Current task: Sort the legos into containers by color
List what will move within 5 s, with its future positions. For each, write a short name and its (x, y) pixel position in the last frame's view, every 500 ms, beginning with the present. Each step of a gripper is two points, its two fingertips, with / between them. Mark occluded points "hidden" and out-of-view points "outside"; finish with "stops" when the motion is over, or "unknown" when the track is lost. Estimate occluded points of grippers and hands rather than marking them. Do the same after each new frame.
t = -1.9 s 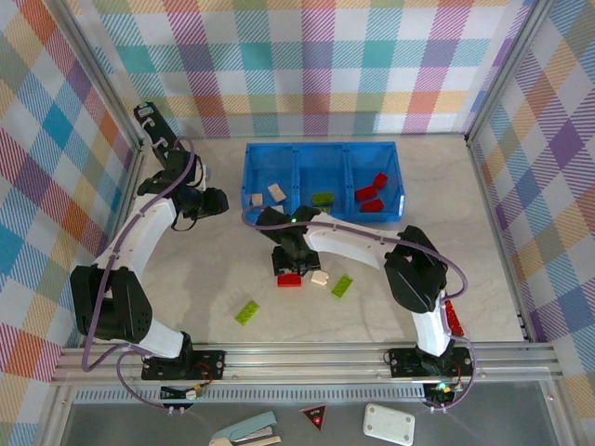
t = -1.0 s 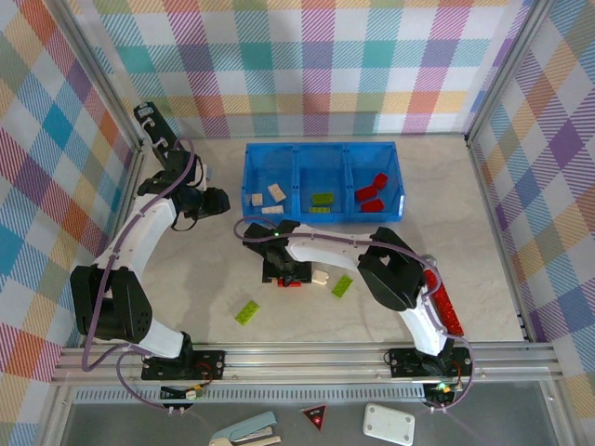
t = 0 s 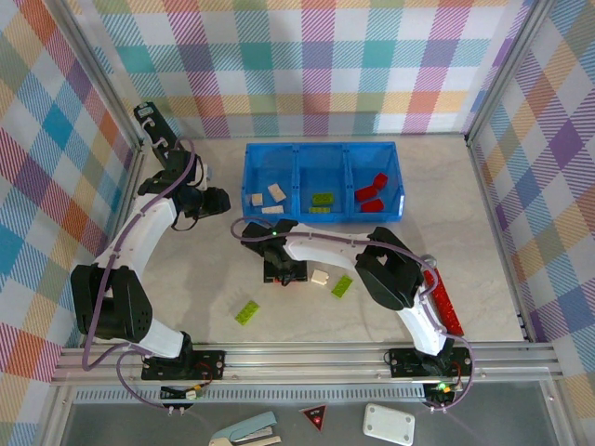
red lego brick: (284, 277) (307, 261) (330, 245) (353, 230) (373, 208) (379, 183) (373, 171) (369, 168) hidden hidden (363, 168)
robot's right gripper: (276, 278)/(297, 277) (280, 265)/(301, 264) (307, 252)/(328, 251) (342, 232)/(363, 232) (365, 210)/(386, 210) (366, 181)/(385, 182) (360, 173)/(379, 173) (360, 168)/(379, 168) (360, 164)/(378, 163) (360, 164)/(381, 163) (363, 160)/(385, 160)

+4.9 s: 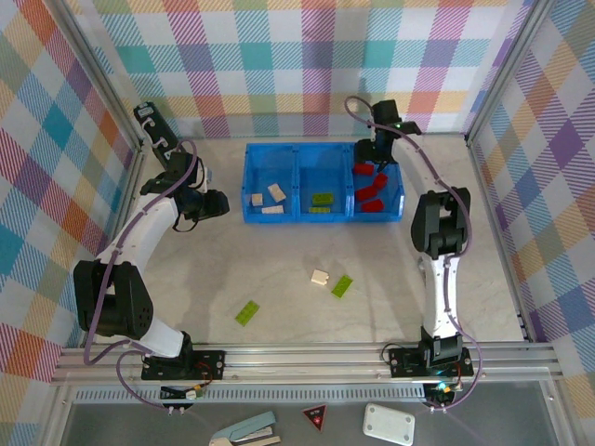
robot's right gripper: (362, 158)/(384, 157) (363, 177)/(386, 178) (344, 218)/(367, 217) (338, 258)/(361, 252) (330, 286)/(349, 270) (331, 292)/(349, 273) (333, 294)/(350, 275) (330, 290)/(344, 278) (331, 287)/(341, 281) (331, 286)/(339, 283) (338, 283)/(340, 282)

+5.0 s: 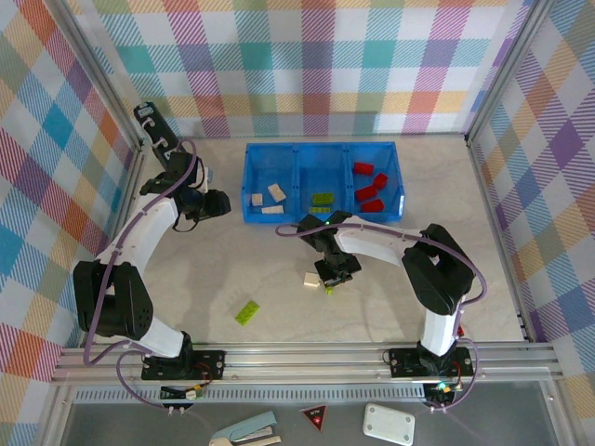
green lego brick: (331, 284) (329, 285) (326, 285) (325, 286) (334, 288) (335, 290) (336, 292) (338, 292) hidden (329, 216) (323, 213)
robot's right gripper: (338, 283)/(340, 282) (329, 282)/(339, 279) (314, 281)/(335, 280) (313, 282)/(331, 283) (320, 286)/(339, 286) (325, 290)/(344, 290) (326, 295)/(343, 295) (332, 295)/(343, 294) (325, 270)/(335, 270) (323, 225)/(333, 225) (311, 203)/(320, 204)

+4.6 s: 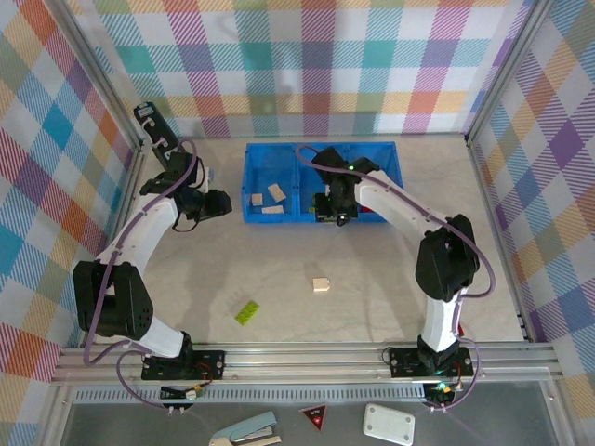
green lego brick: (329, 216) (321, 212) (314, 208) (308, 204) (308, 204) (308, 204) (308, 204) (308, 204) (308, 204) (308, 204) hidden
robot's left gripper: (214, 212)/(227, 208) (213, 212)/(226, 208) (213, 212)/(226, 208) (215, 212)/(228, 209) (234, 226)/(248, 224) (241, 274)/(257, 274) (236, 309)/(254, 311) (242, 314)/(256, 317) (249, 312)/(259, 315) (278, 287)/(289, 290) (308, 258)/(319, 261)
robot's right gripper: (323, 220)/(332, 220) (309, 203)/(318, 203) (307, 203)/(318, 204) (306, 204)/(318, 206) (315, 206)/(328, 208) (322, 218)/(335, 219) (325, 227)/(338, 229) (327, 230)/(339, 232) (328, 233)/(340, 235) (337, 235)/(349, 237) (359, 249)/(372, 250)

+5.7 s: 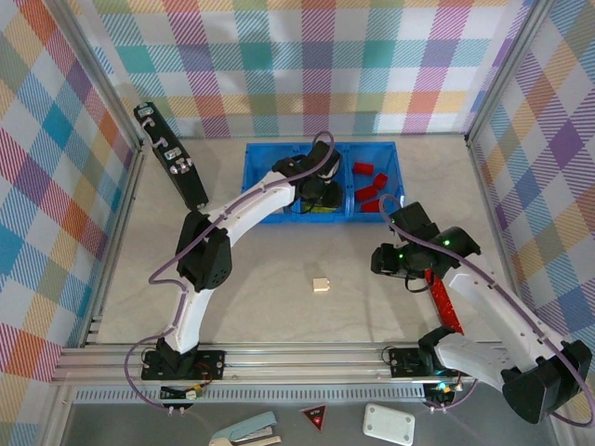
robot's left gripper: (326, 200)/(336, 201) (326, 186)/(336, 185) (331, 172)/(341, 171) (330, 175)/(341, 175) (330, 175)/(341, 174) (320, 180)/(332, 179) (312, 211)/(328, 211) (305, 247)/(323, 249) (307, 276)/(327, 278) (310, 283)/(330, 284) (309, 287)/(328, 288)
robot's right gripper: (376, 266)/(391, 268) (380, 270)/(394, 273) (385, 276)/(399, 279) (389, 284)/(403, 287) (383, 280)/(398, 283) (372, 267)/(388, 268) (367, 257)/(383, 258) (364, 250)/(380, 250) (370, 241)/(387, 240) (381, 234)/(399, 234) (381, 235)/(398, 234)

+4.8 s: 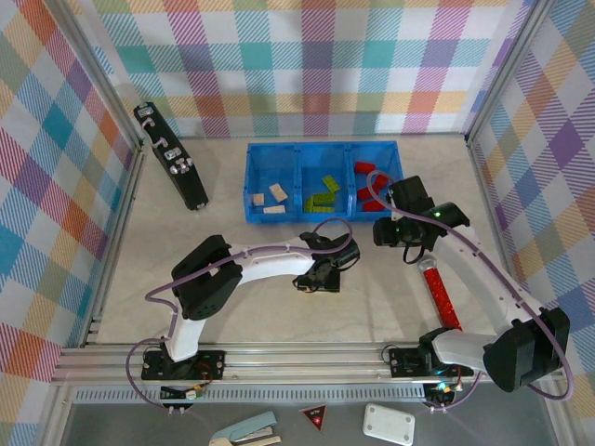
cream lego brick: (321, 285) (321, 286) hidden hidden (321, 236) (332, 252) (333, 254) (334, 254) (335, 255) (331, 252) (317, 246)
robot's left gripper: (309, 285)/(329, 286) (310, 286)/(326, 288) (309, 280)/(325, 282) (301, 263)/(314, 264) (277, 222)/(289, 221) (278, 197)/(290, 196) (254, 178)/(266, 176) (202, 197)/(215, 192) stops
robot's right gripper: (381, 235)/(398, 234) (382, 234)/(399, 234) (382, 236)/(400, 235) (387, 241)/(405, 242) (394, 246)/(412, 247) (394, 252)/(411, 253) (357, 255)/(373, 255) (328, 245)/(344, 241) (327, 257)/(343, 250) (330, 256)/(339, 252) (301, 238)/(309, 234)

